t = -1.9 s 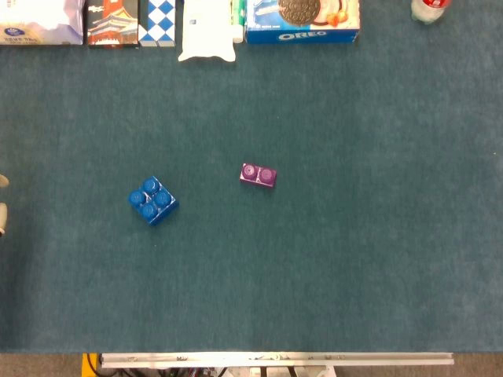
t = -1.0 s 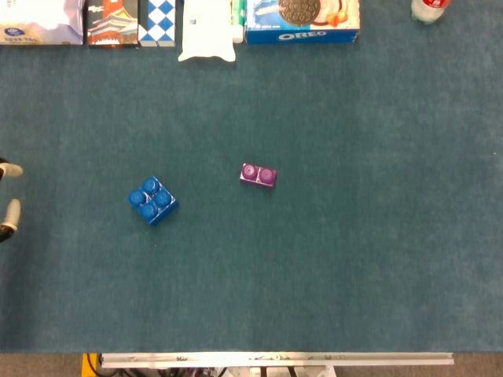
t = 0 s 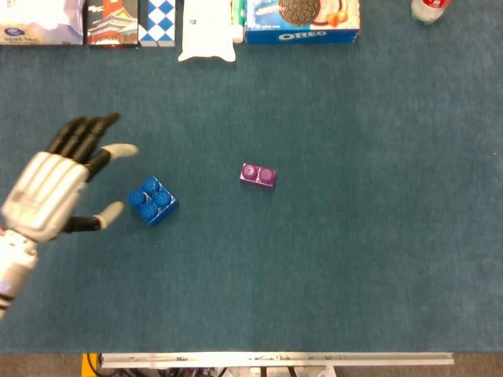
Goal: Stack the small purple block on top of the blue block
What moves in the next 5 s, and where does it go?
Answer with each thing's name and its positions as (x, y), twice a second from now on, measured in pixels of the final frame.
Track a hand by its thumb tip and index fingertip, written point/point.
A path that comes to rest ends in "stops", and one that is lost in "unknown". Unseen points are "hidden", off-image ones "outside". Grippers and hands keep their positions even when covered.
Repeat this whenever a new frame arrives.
five-fingered robot hand: (121, 203)/(137, 150) (172, 201)/(193, 153) (202, 197)/(227, 154) (214, 196)/(239, 159) (217, 191)/(239, 158) (223, 188)/(237, 163) (231, 190)/(245, 161) (237, 187)/(249, 158) (241, 183)/(250, 156) (244, 180)/(251, 153) (244, 176)/(252, 150)

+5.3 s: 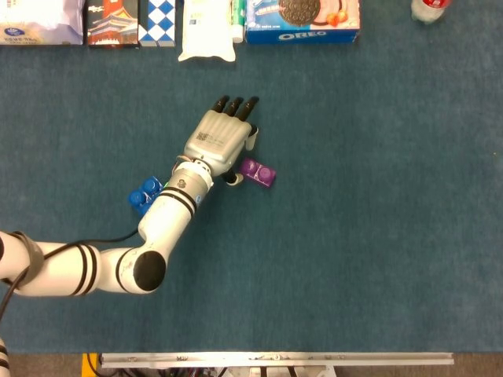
small purple block: (257, 172) (257, 172) (257, 172) (257, 172) (257, 172) (257, 174) (255, 177) (232, 186) (205, 205) (179, 220) (159, 212)
five-fingered robot hand: (241, 176)/(248, 149) (244, 184)/(254, 158) (244, 179)/(253, 155) (243, 175)/(251, 157) (243, 176)/(250, 158) (243, 177)/(248, 161) (241, 181)/(246, 164) (215, 189)/(221, 172) (188, 206)/(195, 189) (163, 220)/(171, 203) (143, 212)/(150, 197)

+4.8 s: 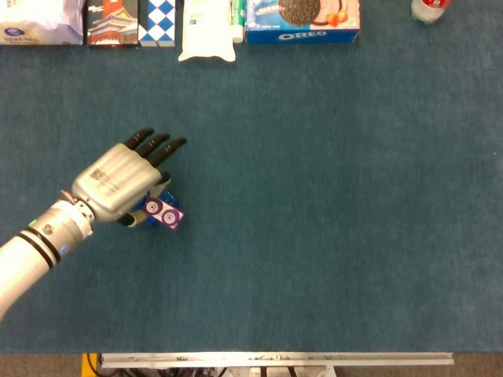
small purple block: (163, 212) (154, 213) (152, 207) (144, 208) stops
five-fingered robot hand: (146, 212)/(153, 196) (138, 213)/(145, 198) (136, 207)/(143, 191) (128, 208)/(134, 192) (125, 208)/(130, 192) (125, 207)/(129, 193) (126, 205)/(128, 194) (123, 203)/(128, 190) (119, 200)/(138, 176) (126, 201)/(135, 187) (129, 210)/(132, 200)

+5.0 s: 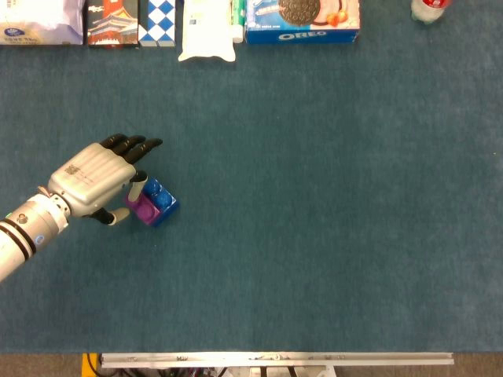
five-fingered robot hand: (129, 210)/(132, 200) (126, 205)/(140, 185) (127, 210)/(141, 189) (127, 214)/(139, 194) (137, 212)/(149, 192) (135, 211)/(146, 190) (135, 211)/(146, 191) (136, 211)/(144, 195) stops

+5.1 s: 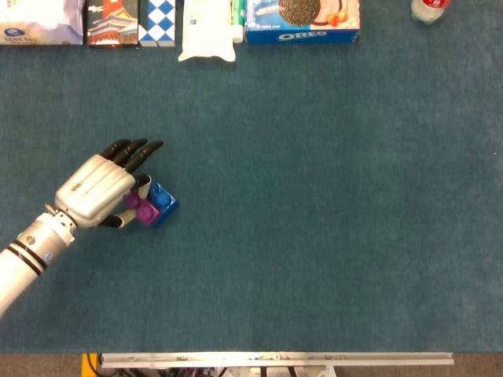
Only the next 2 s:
five-fingered robot hand: (135, 211)/(142, 197) (138, 210)/(143, 196) (128, 210)/(161, 161) (80, 202)/(98, 155) (33, 201)/(38, 166)

